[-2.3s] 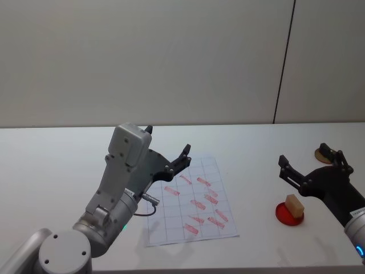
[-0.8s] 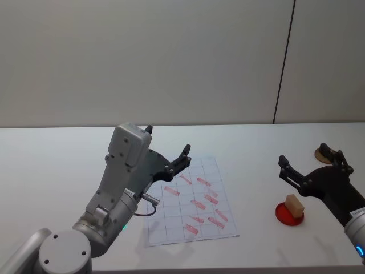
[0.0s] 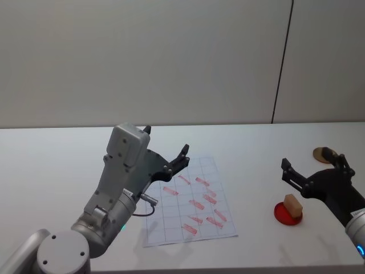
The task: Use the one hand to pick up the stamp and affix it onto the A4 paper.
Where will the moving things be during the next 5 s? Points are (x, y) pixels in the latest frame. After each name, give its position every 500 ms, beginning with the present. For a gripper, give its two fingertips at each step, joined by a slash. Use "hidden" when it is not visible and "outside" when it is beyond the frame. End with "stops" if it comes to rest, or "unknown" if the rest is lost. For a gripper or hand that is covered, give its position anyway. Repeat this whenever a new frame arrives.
wooden stamp: (294, 206) (294, 206) (294, 206) (294, 206) (294, 206) (294, 206) (295, 206) (295, 205) (293, 189) (273, 170) (242, 189)
robot's right gripper: (284, 164)/(322, 153) (292, 176)/(328, 166) (292, 182)/(326, 173) (287, 190)/(319, 183) (284, 198)/(315, 191) (281, 202)/(307, 196) (287, 206)/(299, 202) (289, 206)/(296, 204) (288, 190)/(295, 188) (271, 172)/(277, 170) (235, 189)/(241, 185)

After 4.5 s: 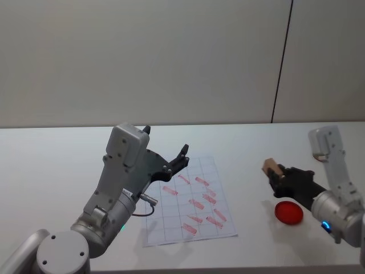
wooden stamp: (273, 170) (242, 189) (221, 204) (217, 209) (215, 209) (214, 210) (215, 210) (216, 209) (217, 208) (215, 183) (221, 158)
gridded A4 paper with red marks: (185, 200) (185, 200) (185, 200) (185, 200) (185, 200) (185, 200) (186, 198) (188, 197) (189, 195) stops
robot's right gripper: (271, 172)/(277, 170) (235, 189)/(241, 185) (216, 209)/(222, 204) (212, 213)/(218, 208) (210, 211)/(216, 207) (209, 214)/(215, 209) (210, 215)/(216, 211) (212, 215)/(218, 211) (214, 211)/(220, 208) (212, 187)/(218, 184) (214, 159)/(221, 155)

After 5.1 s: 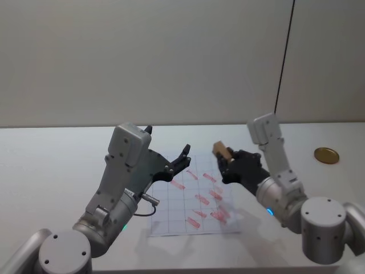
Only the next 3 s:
wooden stamp: (222, 153) (249, 161) (276, 169) (284, 182) (287, 196) (289, 204) (288, 204)
robot's right gripper: (217, 156)/(224, 152) (245, 155)/(252, 152) (272, 170)/(280, 167) (285, 189)/(292, 187) (283, 199)/(290, 197) (283, 204)/(290, 201) (276, 205)/(296, 198)

